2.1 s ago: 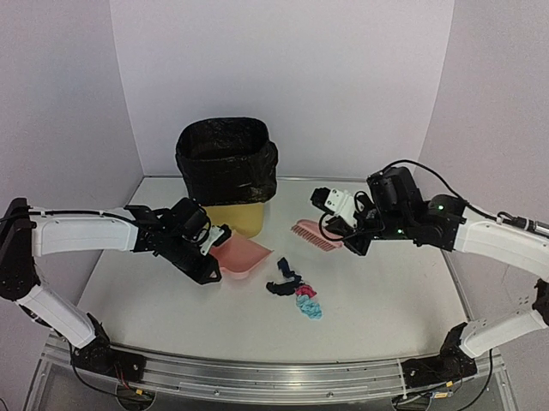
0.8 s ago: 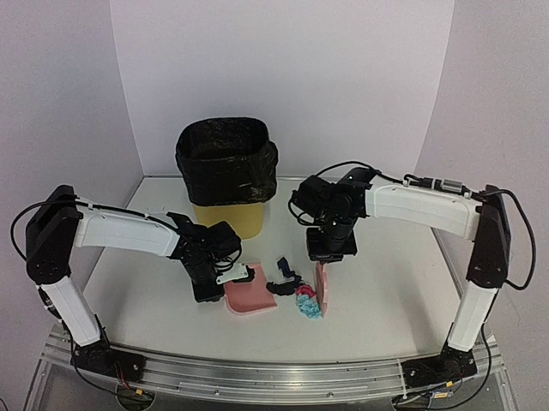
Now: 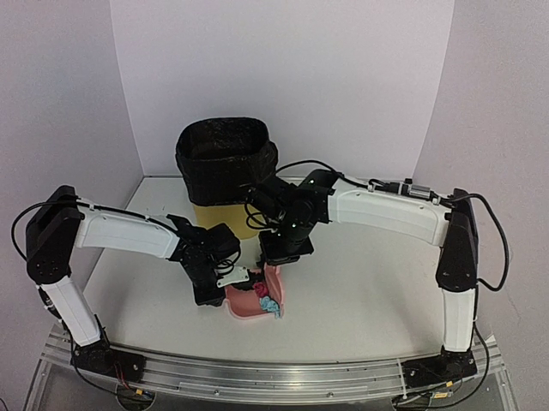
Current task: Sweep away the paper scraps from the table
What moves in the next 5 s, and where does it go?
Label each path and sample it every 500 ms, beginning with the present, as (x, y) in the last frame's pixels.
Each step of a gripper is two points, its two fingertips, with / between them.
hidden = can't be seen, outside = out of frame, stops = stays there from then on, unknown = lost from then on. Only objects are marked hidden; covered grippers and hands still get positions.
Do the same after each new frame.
pink dustpan: (249, 295) (250, 299) (248, 301) (246, 301) (245, 301) (246, 299) (250, 297) (253, 295) (258, 287) (272, 258) (284, 213)
pink hand brush: (275, 285) (280, 273) (283, 266) (286, 254) (277, 246) (276, 255) (274, 273) (283, 255) (311, 234) hidden (364, 235)
navy paper scrap: (262, 264) (262, 263) (262, 265) (262, 264) (262, 264) (263, 269) (259, 282) (264, 282) (271, 272) (286, 242) (294, 198)
black paper scrap: (244, 283) (244, 285) (241, 287) (238, 288) (236, 287) (237, 286) (237, 289) (240, 289) (246, 281) (259, 253) (270, 210)
magenta paper scrap: (260, 289) (260, 289) (257, 291) (255, 291) (254, 291) (254, 289) (253, 294) (254, 295) (260, 288) (272, 259) (280, 217)
light blue paper scrap: (269, 306) (267, 302) (260, 305) (257, 305) (256, 304) (257, 303) (262, 304) (267, 304) (272, 297) (286, 268) (296, 224)
robot's left gripper: (217, 297)/(218, 305) (217, 299)/(219, 307) (215, 301)/(217, 309) (213, 304)/(215, 311) (211, 303)/(213, 311) (212, 302)/(215, 309) (217, 301)/(220, 308) (220, 300)/(223, 308) (224, 293)/(227, 300) (237, 266)/(239, 275) (248, 220)/(252, 228)
robot's right gripper: (274, 263)/(275, 263) (280, 249)/(281, 249) (280, 250)/(281, 250) (287, 228)/(288, 227) (272, 234)/(272, 233) (270, 259)/(270, 257) (268, 265)/(269, 264) (281, 244)/(282, 242) (310, 217)/(312, 216) (352, 233)/(354, 232) (367, 232)/(369, 231)

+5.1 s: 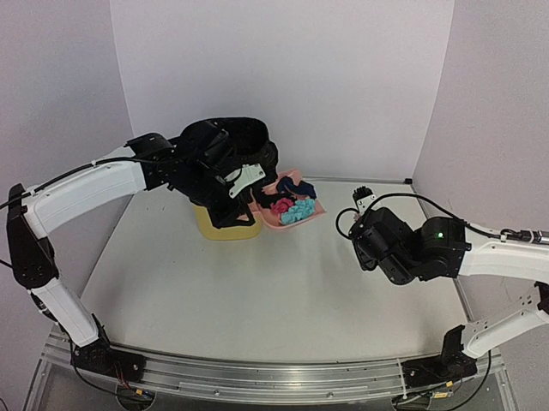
pink dustpan: (287, 200) (286, 166) (252, 128) (210, 105) (202, 112) (198, 104) (206, 105) (240, 155) (274, 204) (299, 248) (280, 275)
pink hand brush: (364, 235) (363, 235) hidden hidden hidden hidden hidden hidden hidden (382, 232) (384, 232)
navy paper scrap: (296, 187) (294, 154) (259, 118) (216, 98) (214, 116) hidden hidden hidden hidden hidden hidden
black paper scrap: (272, 199) (270, 165) (237, 129) (197, 107) (194, 121) (196, 121) hidden hidden hidden hidden hidden
magenta paper scrap: (281, 205) (279, 172) (246, 136) (204, 114) (198, 130) (200, 125) hidden hidden hidden hidden hidden
light blue paper scrap: (298, 212) (296, 176) (261, 139) (218, 116) (211, 130) hidden hidden hidden hidden hidden hidden
robot's left gripper: (248, 215)/(252, 223) (249, 184)/(254, 192) (218, 141)/(224, 147) (179, 126)/(186, 132) (170, 131)/(176, 138) (165, 116)/(169, 125) (174, 109)/(176, 119) (187, 88)/(193, 96) (232, 146)/(238, 154) (259, 272)/(263, 281) (250, 295)/(257, 300)
robot's right gripper: (367, 232)/(369, 231) (366, 234)/(368, 234) (363, 241)/(365, 240) (360, 246)/(362, 245) (356, 249)/(358, 248) (357, 250)/(359, 250) (360, 250)/(362, 249) (365, 249)/(367, 248) (370, 242)/(372, 242) (388, 233)/(390, 233) (390, 233)/(391, 232)

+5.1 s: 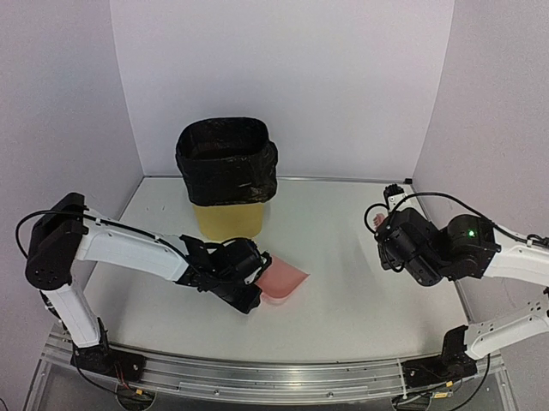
pink hand brush: (384, 232) (382, 236) (380, 239) (378, 241) (332, 260) (290, 265) (279, 259) (273, 255) hidden hidden hidden
robot's left gripper: (249, 299)/(257, 303) (259, 296)/(268, 299) (257, 298)/(275, 303) (253, 290)/(289, 302) (209, 270)/(248, 279) (165, 279)/(201, 278) (159, 286)/(194, 283) (154, 289)/(189, 284) stops
robot's right gripper: (389, 233)/(391, 233) (386, 237)/(388, 236) (384, 241)/(386, 240) (383, 242)/(385, 242) (329, 249)/(330, 248) (278, 253)/(278, 252) (271, 248)/(271, 246) (258, 247)/(258, 246) (260, 261)/(260, 260) (261, 271)/(261, 267) (264, 288)/(266, 275)

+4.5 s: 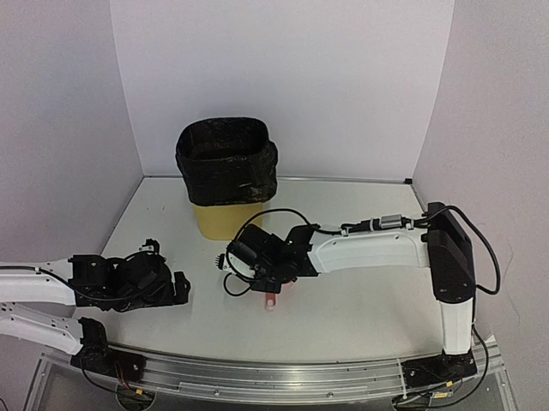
robot's right gripper: (261, 271)/(261, 267) (264, 288)/(266, 275) (263, 297)/(268, 270) (261, 301)/(267, 272) (256, 299)/(263, 271) (264, 299)/(272, 271) (267, 297)/(275, 270) (267, 290)/(277, 264) (257, 281)/(269, 256) (264, 278)/(278, 255) (273, 281)/(286, 259)

